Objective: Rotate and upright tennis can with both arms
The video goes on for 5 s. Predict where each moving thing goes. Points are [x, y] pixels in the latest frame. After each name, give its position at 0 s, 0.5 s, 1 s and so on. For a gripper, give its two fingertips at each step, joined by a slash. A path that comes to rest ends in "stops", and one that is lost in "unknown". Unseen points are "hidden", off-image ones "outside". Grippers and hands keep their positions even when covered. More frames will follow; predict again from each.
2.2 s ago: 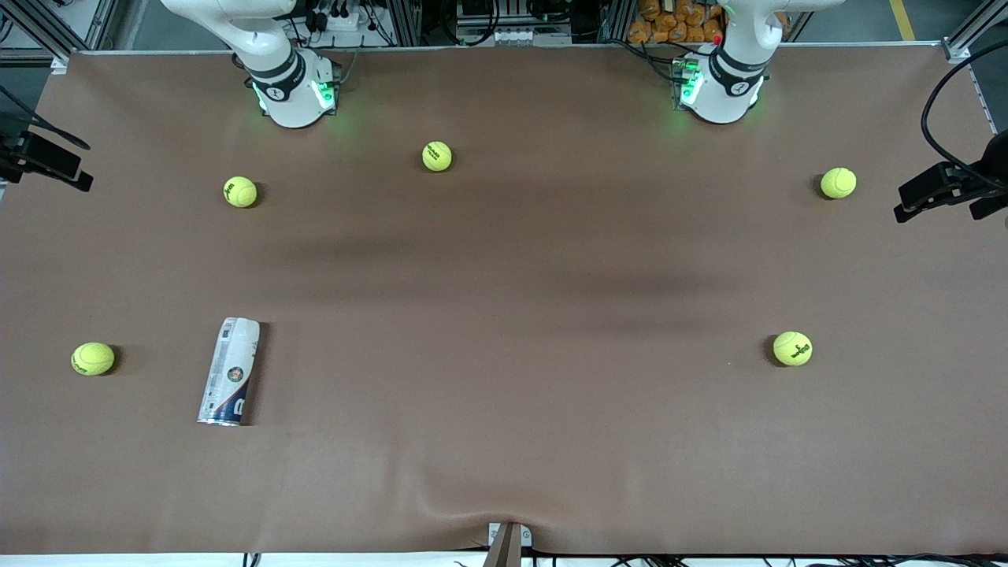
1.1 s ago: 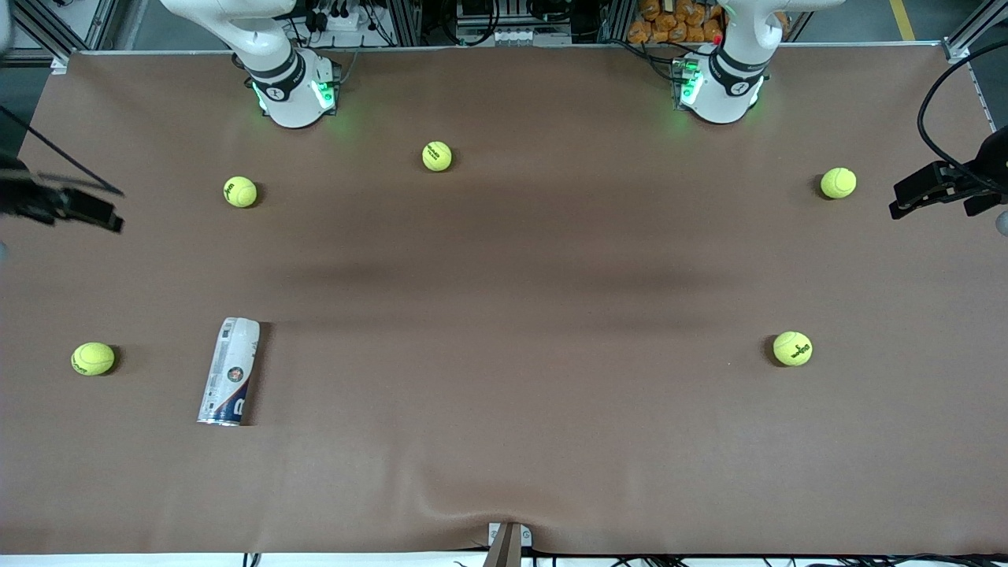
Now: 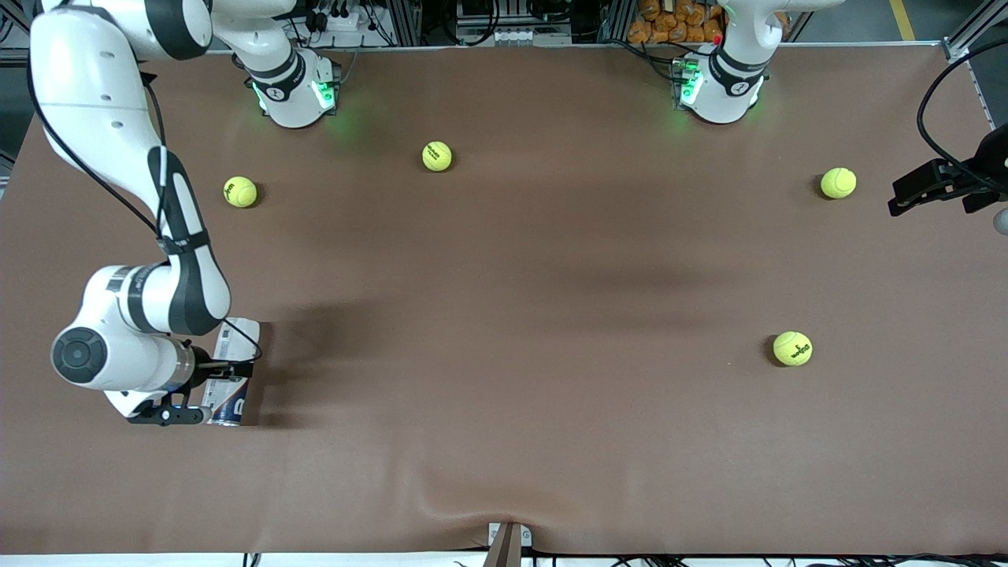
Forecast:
white and blue tennis can: [230, 372] [231, 372] [231, 373] [297, 367] [436, 342] [478, 319] stops
robot's left gripper: [894, 211]/[962, 207] [890, 210]/[959, 207] [889, 207]/[957, 204] [888, 206]/[957, 203] [891, 206]/[959, 202] [883, 207]/[949, 204] [874, 215]/[938, 212] [864, 223]/[922, 221] [812, 244]/[853, 245] [771, 273]/[793, 279] [719, 289]/[737, 295]
robot's right gripper: [200, 372]/[244, 372] [202, 372]/[245, 370] [218, 370]/[248, 370] [271, 377]/[298, 365] [425, 349]/[441, 323] [472, 335]/[479, 308] [477, 343]/[480, 313] [495, 330]/[499, 292] [409, 330]/[433, 286] [244, 336]/[293, 297] [121, 278]/[188, 252]

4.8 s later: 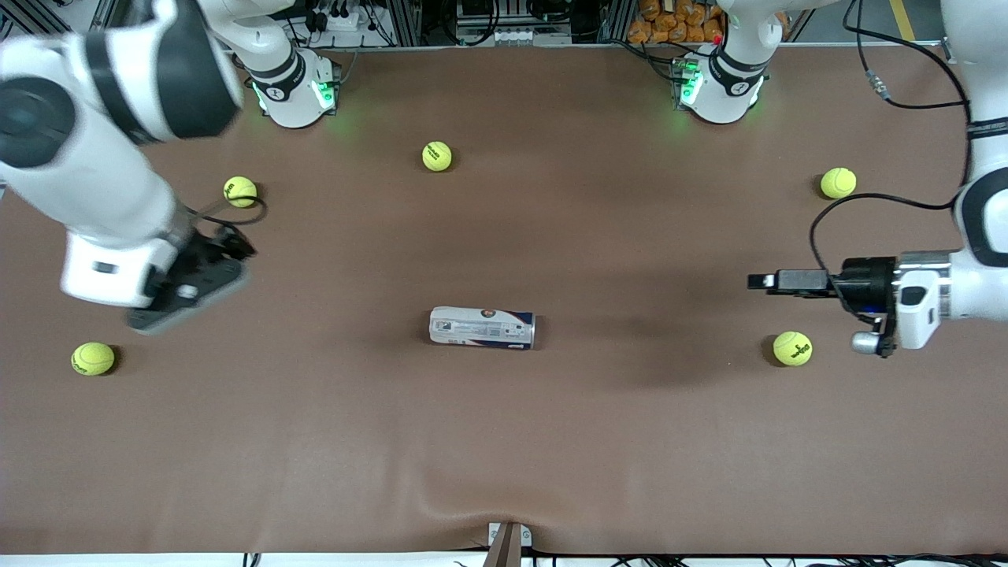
white and blue tennis can: [482, 326] [482, 326] [482, 326] [482, 326] [482, 326] [482, 326] [482, 326] [482, 326] [479, 327] [480, 324] [506, 315]
robot's left gripper: [747, 283]/[765, 288] [683, 303]/[694, 313] [642, 311]/[646, 319] [606, 314]/[610, 322] [573, 328]/[577, 331] [543, 330]/[549, 331] [531, 332]/[536, 332] [519, 329]/[523, 329] [521, 331]/[521, 332] [519, 332]/[519, 332] [537, 325]/[539, 325]
robot's right gripper: [174, 303]/[235, 271] [71, 235]/[141, 223] [48, 199]/[112, 203] [29, 182]/[90, 191] [18, 170]/[81, 178] [15, 171]/[79, 179] [20, 174]/[84, 182] stops

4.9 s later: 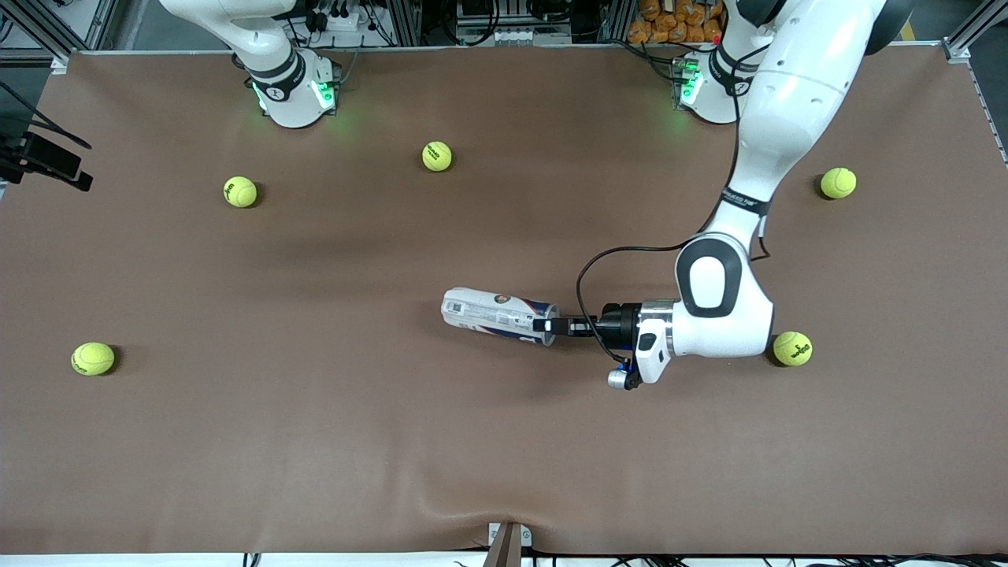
white and blue tennis can: [499, 317] [529, 308] [549, 292] [526, 263] [521, 254] stops
robot's left gripper: [534, 326]/[535, 326] [551, 317]/[553, 316] [549, 292]/[551, 292] [521, 261]/[524, 260] [512, 255]/[515, 255] [509, 255]/[513, 253] [496, 259]/[523, 247] [482, 254]/[527, 235] [534, 276]/[583, 255] [610, 306]/[660, 284] [666, 323]/[715, 300]

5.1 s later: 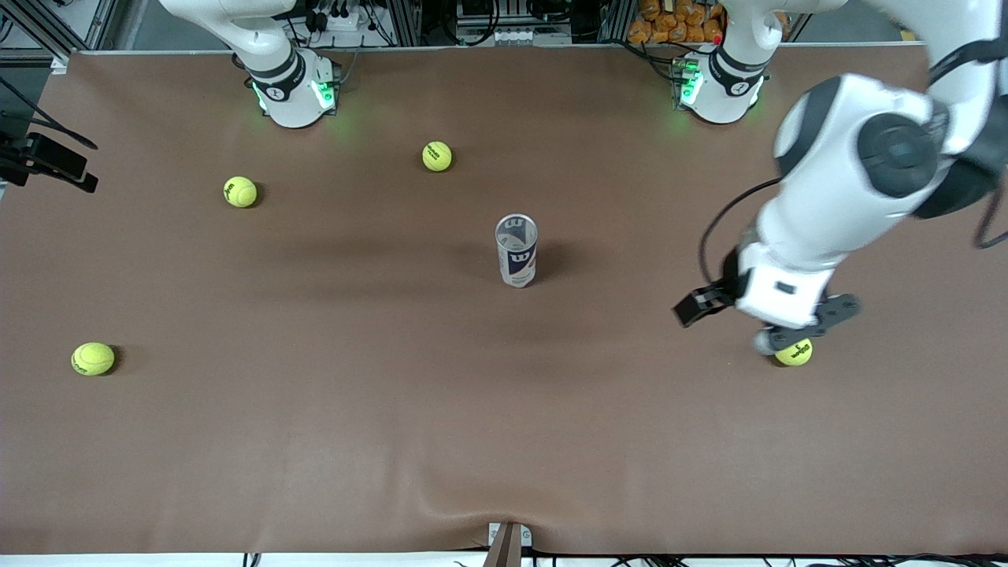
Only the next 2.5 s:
robot's left gripper: [687, 321]/[737, 298] [767, 291]/[823, 272] [869, 196]/[939, 180] [885, 185]/[959, 173] [942, 202]/outside [933, 207]/[1005, 199]

